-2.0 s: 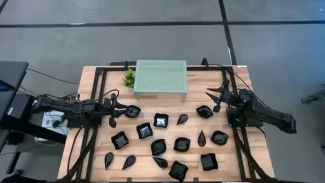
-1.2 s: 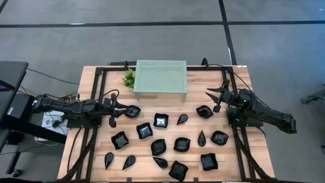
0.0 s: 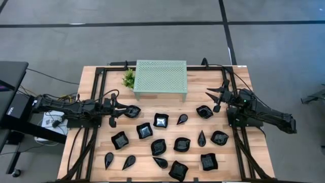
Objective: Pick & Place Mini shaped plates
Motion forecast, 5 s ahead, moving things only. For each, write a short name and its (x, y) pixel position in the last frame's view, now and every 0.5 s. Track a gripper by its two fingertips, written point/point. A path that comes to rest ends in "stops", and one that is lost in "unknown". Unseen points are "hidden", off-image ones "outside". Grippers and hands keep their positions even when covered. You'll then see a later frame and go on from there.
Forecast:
robot's left gripper: (129, 107)/(129, 110) (129, 107)/(129, 110) (129, 107)/(129, 110) (129, 107)/(129, 110) (129, 107)/(129, 110) (129, 107)/(129, 110) (129, 107)/(129, 110) (129, 107)/(129, 110) (128, 105)/(128, 108) (129, 104)/(129, 107) (133, 119)/(133, 122)
robot's right gripper: (205, 92)/(206, 89) (205, 92)/(206, 89) (205, 92)/(206, 89) (205, 92)/(206, 89) (205, 92)/(206, 89) (205, 92)/(206, 89) (205, 92)/(206, 89) (205, 92)/(206, 89) (205, 92)/(206, 89) (208, 87)/(209, 85) (210, 84)/(212, 81)

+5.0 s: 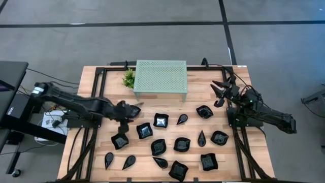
black leaf-shaped dish: (132, 111) (132, 111) (132, 111) (139, 107) (142, 81) (143, 77) stops
black leaf-shaped dish: (205, 112) (205, 112) (205, 112) (205, 112) (205, 112) (205, 112) (205, 112) (205, 112) (205, 112) (204, 111) (198, 111)
robot's left gripper: (133, 119)/(133, 122) (132, 116)/(133, 122) (133, 117)/(133, 117) (146, 115)/(146, 115) (142, 82)/(142, 82) (146, 80)/(147, 82) (150, 92)/(150, 96) (148, 117)/(147, 120) stops
robot's right gripper: (210, 84)/(212, 81) (208, 88)/(210, 83) (207, 89)/(210, 83) (208, 87)/(210, 82) (208, 87)/(210, 82) (209, 87)/(211, 82) (208, 97)/(208, 90) (191, 111)/(191, 104) (200, 120)/(203, 114) (204, 117)/(207, 113) (194, 117)/(194, 117)

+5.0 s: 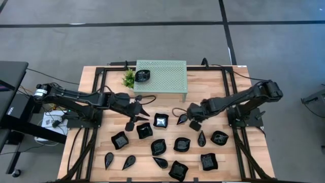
black leaf-shaped dish: (198, 111) (172, 116) (159, 116) (158, 116) (158, 116) (157, 115) (147, 88) (143, 76) stops
robot's left gripper: (150, 117)/(149, 120) (157, 120)/(156, 124) (158, 123)/(156, 127) (157, 122)/(157, 124) (157, 124)/(157, 124) (159, 123)/(159, 123) (150, 92)/(150, 92) (147, 79)/(147, 80) (147, 80)/(147, 81) (147, 80)/(148, 82) (153, 114)/(152, 117)
robot's right gripper: (194, 117)/(194, 117) (167, 124)/(167, 123) (159, 123)/(159, 123) (158, 123)/(158, 123) (158, 123)/(157, 121) (165, 120)/(164, 115) (191, 101)/(192, 98) (185, 101)/(185, 100) (184, 99)/(184, 99) stops

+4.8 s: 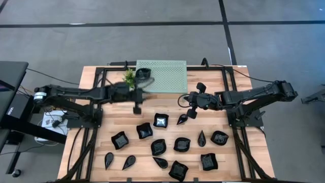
black leaf-shaped dish: (158, 147) (158, 147) (158, 147) (159, 147) (159, 147) (161, 147) (161, 146) (161, 146) (161, 145) (158, 130) (148, 97)
robot's left gripper: (152, 96)/(152, 99) (155, 131)/(154, 134) (157, 148)/(157, 151) (162, 151)/(162, 154) (161, 153)/(161, 156) (160, 152)/(160, 155) (160, 150)/(160, 152) (158, 152)/(157, 155) (157, 150)/(157, 150) (159, 144)/(159, 144) (147, 97)/(147, 97)

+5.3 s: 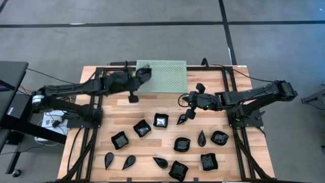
black leaf-shaped dish: (182, 144) (182, 144) (182, 144) (182, 144) (182, 144) (182, 143) (181, 139) (179, 137) (179, 132) stops
robot's left gripper: (143, 82)/(143, 82) (141, 78)/(141, 78) (146, 80)/(146, 83) (152, 113)/(151, 116) (145, 127)/(144, 130) (144, 128)/(143, 131) (144, 128)/(143, 131) (144, 128)/(143, 131) (147, 130)/(146, 133) (146, 134)/(144, 137) (146, 134)/(144, 137)
robot's right gripper: (182, 99)/(182, 99) (182, 99)/(182, 99) (182, 99)/(182, 99) (180, 104)/(181, 103) (181, 131)/(180, 127) (190, 149)/(188, 145) (187, 146)/(186, 142) (184, 144)/(183, 141) (180, 141)/(180, 141) (179, 143)/(179, 142) (181, 141)/(179, 136)

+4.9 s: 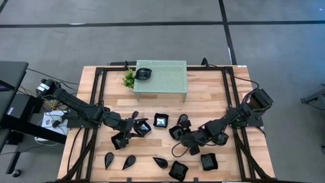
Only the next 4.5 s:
black leaf-shaped dish: (177, 133) (177, 133) (178, 133) (171, 132) (164, 135) (163, 136) (161, 137) (158, 140) (151, 131) (142, 97)
robot's left gripper: (146, 134)/(144, 137) (146, 134)/(144, 137) (146, 134)/(145, 137) (154, 142)/(152, 145) (160, 138)/(159, 141) (159, 139)/(158, 142) (158, 141)/(158, 141) (156, 145)/(156, 145) (153, 142)/(153, 142) (142, 103)/(142, 103)
robot's right gripper: (181, 142)/(180, 137) (183, 140)/(181, 135) (182, 137)/(181, 135) (173, 139)/(173, 138) (170, 140)/(170, 140) (168, 142)/(167, 142) (166, 142)/(166, 141) (166, 144)/(165, 140) (166, 144)/(165, 140) (165, 141)/(164, 137)

